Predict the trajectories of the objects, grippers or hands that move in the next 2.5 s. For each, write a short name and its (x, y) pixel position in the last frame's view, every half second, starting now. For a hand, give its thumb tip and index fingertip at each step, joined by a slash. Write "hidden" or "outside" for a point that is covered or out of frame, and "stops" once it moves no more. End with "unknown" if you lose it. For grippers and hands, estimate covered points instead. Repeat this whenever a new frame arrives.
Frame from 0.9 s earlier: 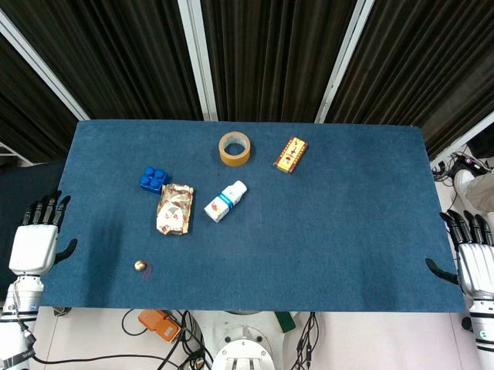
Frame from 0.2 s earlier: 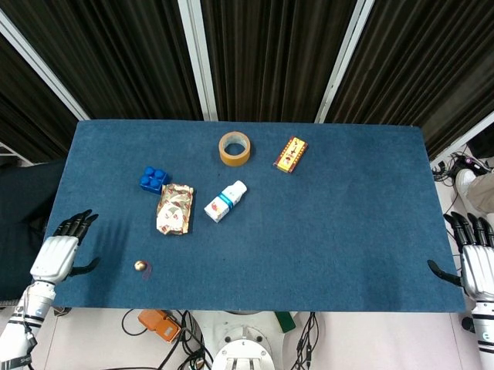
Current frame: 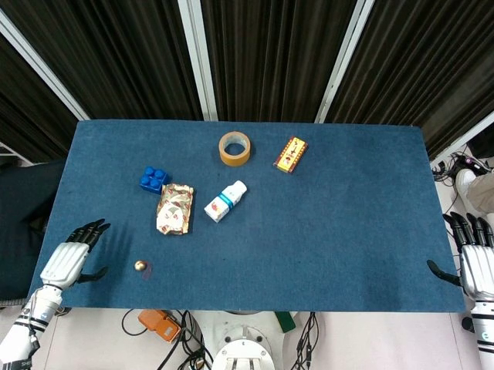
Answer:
left robot hand: (107, 268)/(110, 224) (126, 281)/(136, 247) (137, 281)/(145, 254) (137, 272)/(140, 256) (136, 272)/(140, 261) (134, 271)/(137, 260)

